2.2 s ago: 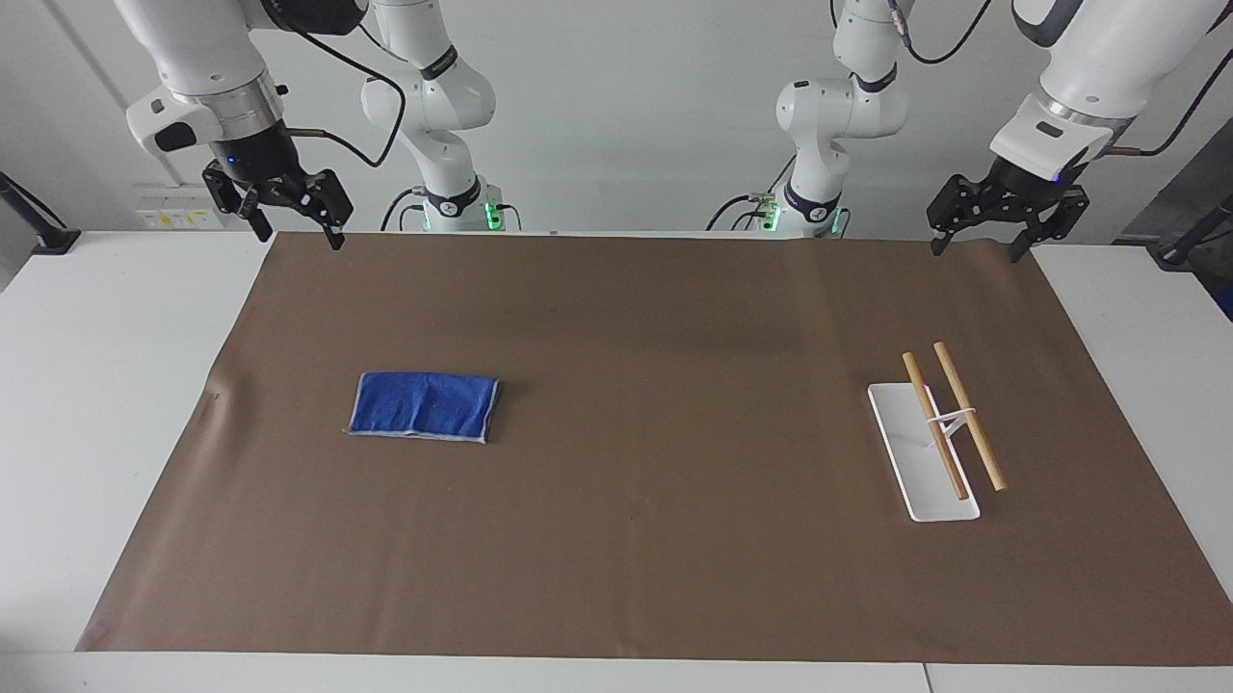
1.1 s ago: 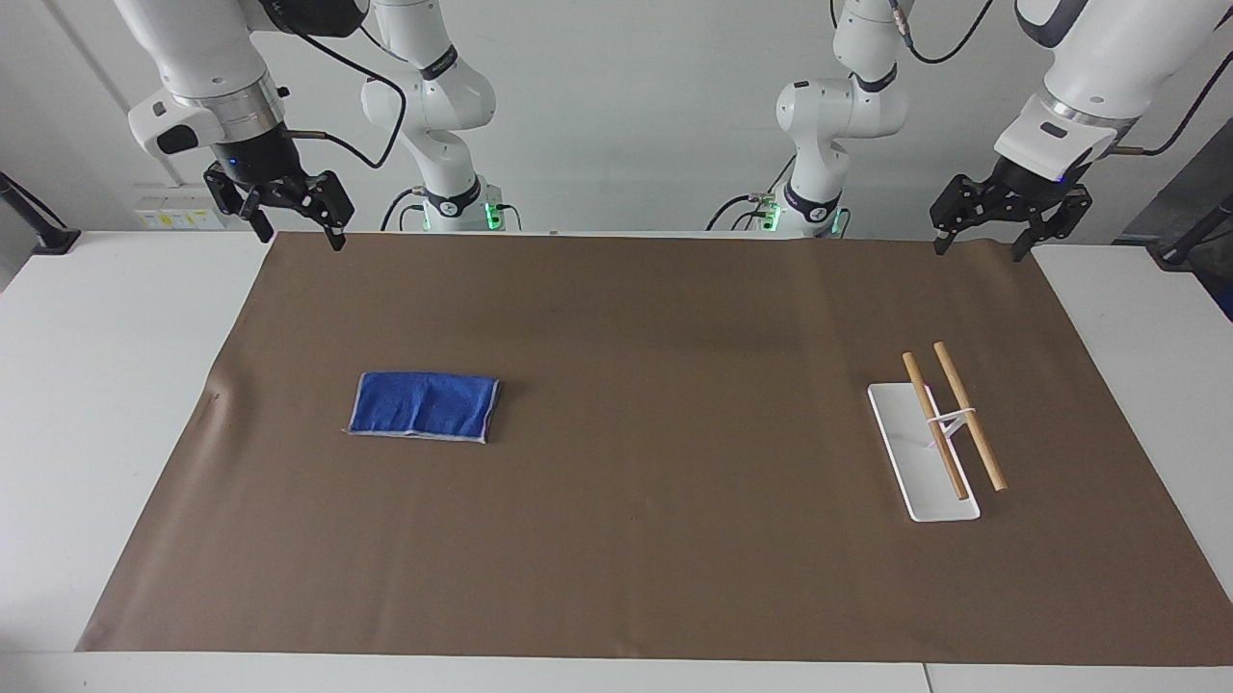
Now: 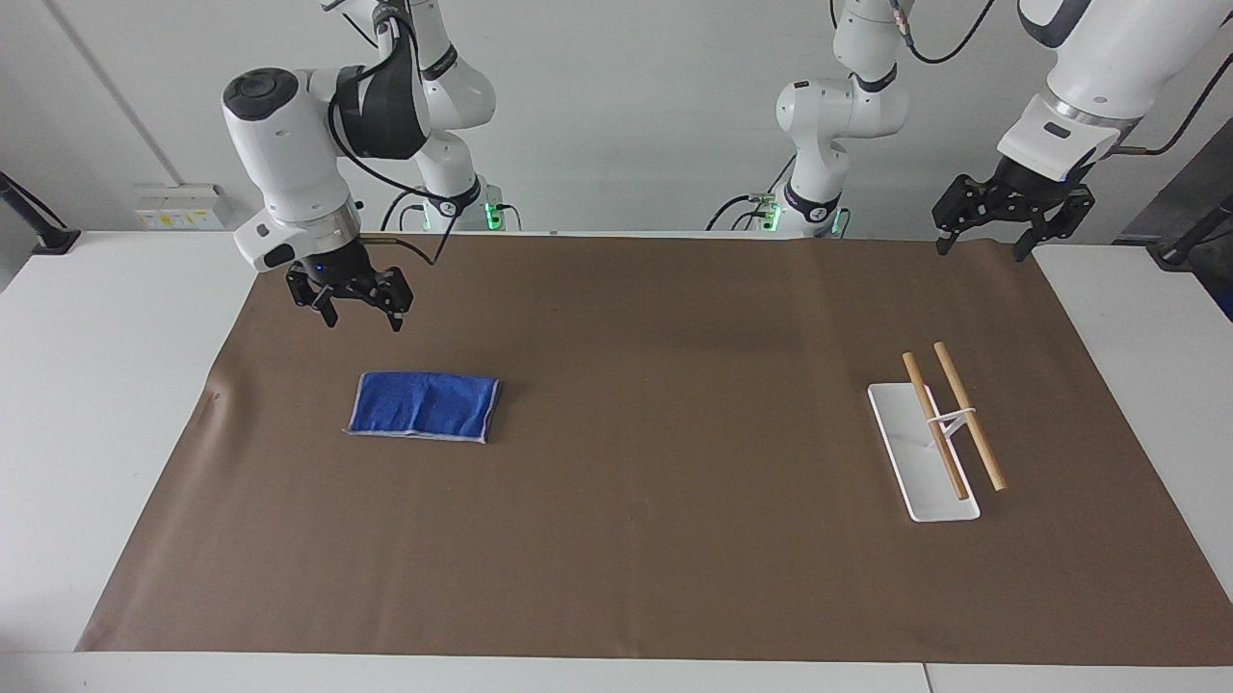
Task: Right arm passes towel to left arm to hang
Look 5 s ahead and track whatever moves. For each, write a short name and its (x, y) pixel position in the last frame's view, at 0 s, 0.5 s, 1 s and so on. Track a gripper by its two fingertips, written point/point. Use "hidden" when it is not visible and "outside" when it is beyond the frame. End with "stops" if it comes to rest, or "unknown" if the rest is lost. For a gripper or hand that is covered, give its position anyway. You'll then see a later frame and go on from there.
blue towel: (424, 406) (424, 406) (424, 406) (423, 407) (421, 409) (428, 409) (470, 399) (541, 370) (627, 333) (670, 329) (674, 333)
robot's left gripper: (945, 250)/(1016, 255) (945, 250)/(1016, 255) (945, 250)/(1016, 255) (945, 250)/(1016, 255) (945, 250)/(1016, 255) (945, 250)/(1016, 255) (945, 250)/(1016, 255) (940, 251)/(1011, 257) (874, 276)/(935, 280) (776, 285)/(807, 273) (712, 290)/(715, 268)
robot's right gripper: (336, 324)/(397, 328) (371, 377)/(425, 380) (391, 397)/(442, 399) (396, 398)/(445, 400) (412, 402)/(431, 403) (415, 399)/(418, 399) (457, 384)/(459, 384) (530, 355)/(532, 354) (610, 319)/(611, 318) (654, 317)/(655, 316) (656, 321)/(657, 321)

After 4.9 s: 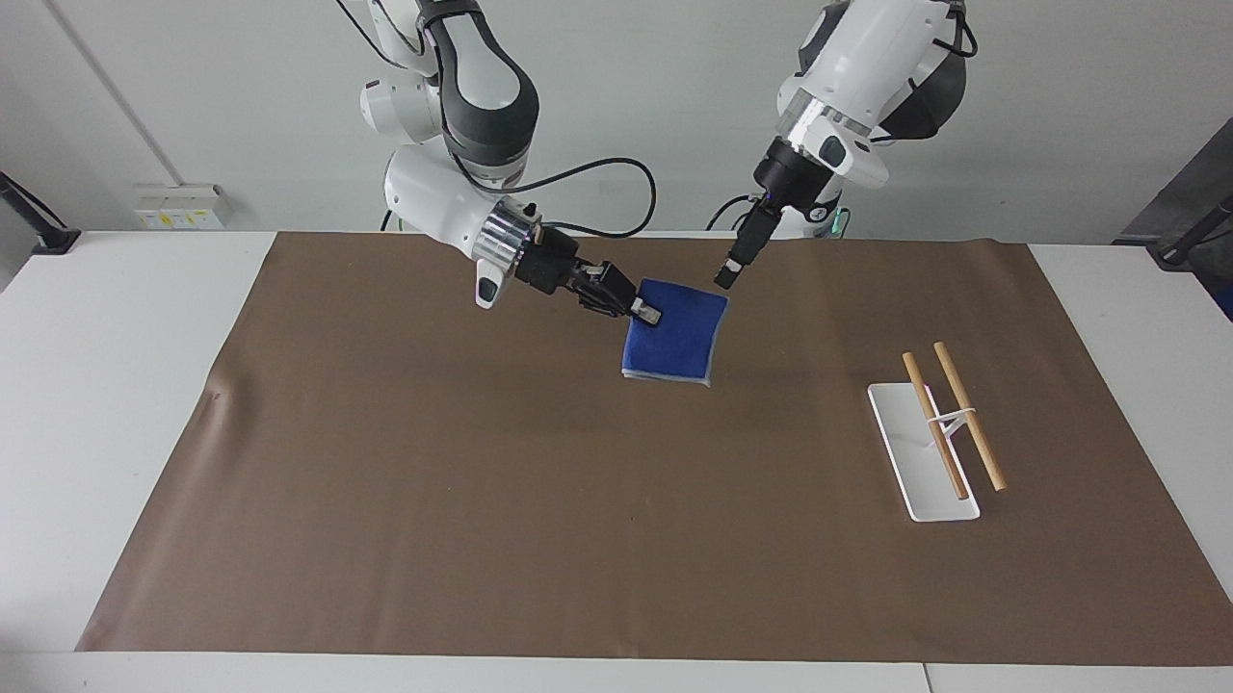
blue towel: (674, 333) (672, 333) (673, 337) (694, 349) (789, 394) (880, 423) (960, 441) (993, 439) (954, 451) stops
robot's left gripper: (723, 284)/(732, 264) (703, 321)/(699, 300) (697, 329)/(697, 328) (707, 334)/(707, 333) (795, 380)/(795, 379) (911, 415)/(910, 415) (1013, 429)/(1012, 429) (1076, 425)/(1068, 421) (1125, 423)/(1072, 398) (1097, 426)/(1068, 401) (1016, 410)/(1015, 395)
robot's right gripper: (656, 321)/(657, 320) (656, 321)/(657, 321) (654, 323)/(655, 323) (649, 328)/(652, 325) (570, 366)/(610, 348) (463, 395)/(523, 383) (425, 362)/(491, 359) (334, 301)/(402, 309) (281, 242)/(348, 253) stops

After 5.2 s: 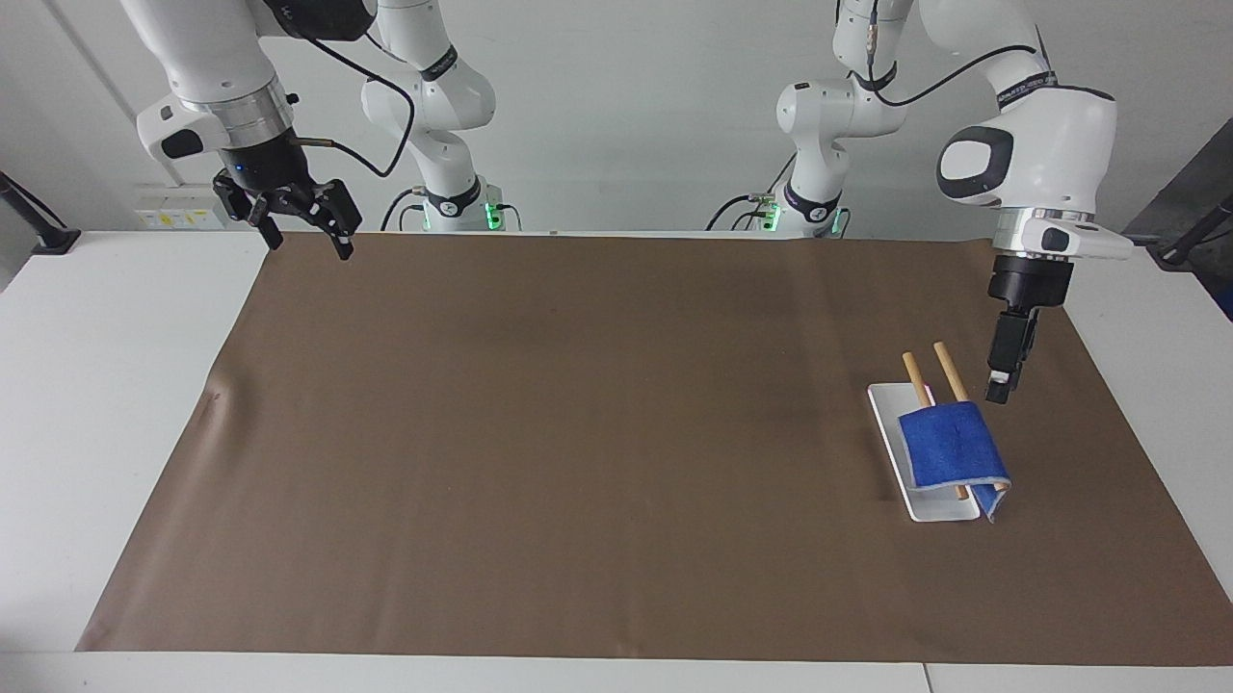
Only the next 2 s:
robot's left gripper: (999, 400)/(1009, 388) (1002, 374)/(1046, 363) (975, 336)/(1042, 330) (940, 245)/(1011, 246) (933, 237)/(1003, 239)

